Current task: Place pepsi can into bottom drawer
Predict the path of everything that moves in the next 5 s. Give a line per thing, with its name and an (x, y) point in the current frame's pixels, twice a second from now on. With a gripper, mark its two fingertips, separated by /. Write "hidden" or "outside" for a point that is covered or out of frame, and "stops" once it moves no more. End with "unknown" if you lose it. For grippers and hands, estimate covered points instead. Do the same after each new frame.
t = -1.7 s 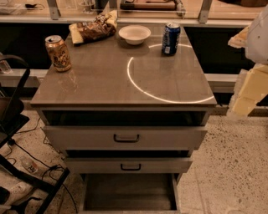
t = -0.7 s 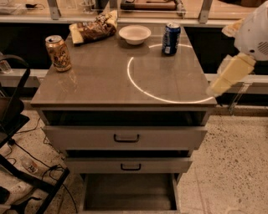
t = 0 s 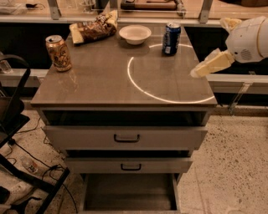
blue pepsi can: (171, 39) (171, 39) (171, 39) (171, 39) (171, 39) (171, 39) (171, 39) (170, 39) (168, 39) (172, 34) (192, 31)
robot gripper with yellow fingers: (192, 74)/(221, 21) (182, 65)/(213, 20) (172, 57)/(205, 18) (164, 49)/(198, 18) (160, 43)/(192, 19) (158, 41)/(186, 20) (159, 36)/(176, 23) (161, 34)/(168, 25) (160, 34)/(167, 25) (163, 29)/(170, 20) (182, 27)/(191, 14)

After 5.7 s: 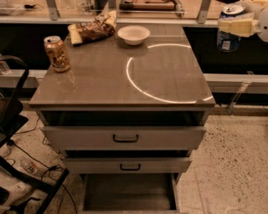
blue pepsi can: (231, 28) (245, 67) (258, 105) (266, 136) (266, 152) (266, 175) (262, 194) (254, 198) (236, 196) (204, 193) (187, 192)
robot gripper with yellow fingers: (219, 24)/(230, 7) outside outside outside outside outside outside (245, 203)/(253, 181) (230, 198)/(239, 178) (199, 198)/(205, 177) (182, 199)/(188, 179)

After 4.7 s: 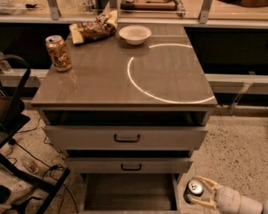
blue pepsi can: (193, 192) (184, 192) (172, 191) (156, 191) (137, 193) (131, 193) (126, 195) (127, 192) (129, 187) (124, 187) (119, 190)
robot gripper with yellow fingers: (188, 198)/(194, 177) (179, 200)/(185, 179) (166, 199)/(171, 180) (151, 199)/(155, 180) (133, 202)/(134, 183) (126, 202)/(128, 185) (121, 203)/(124, 187) (122, 200)/(126, 185) (124, 195)/(127, 180) (120, 195)/(122, 180) (116, 198)/(117, 182)

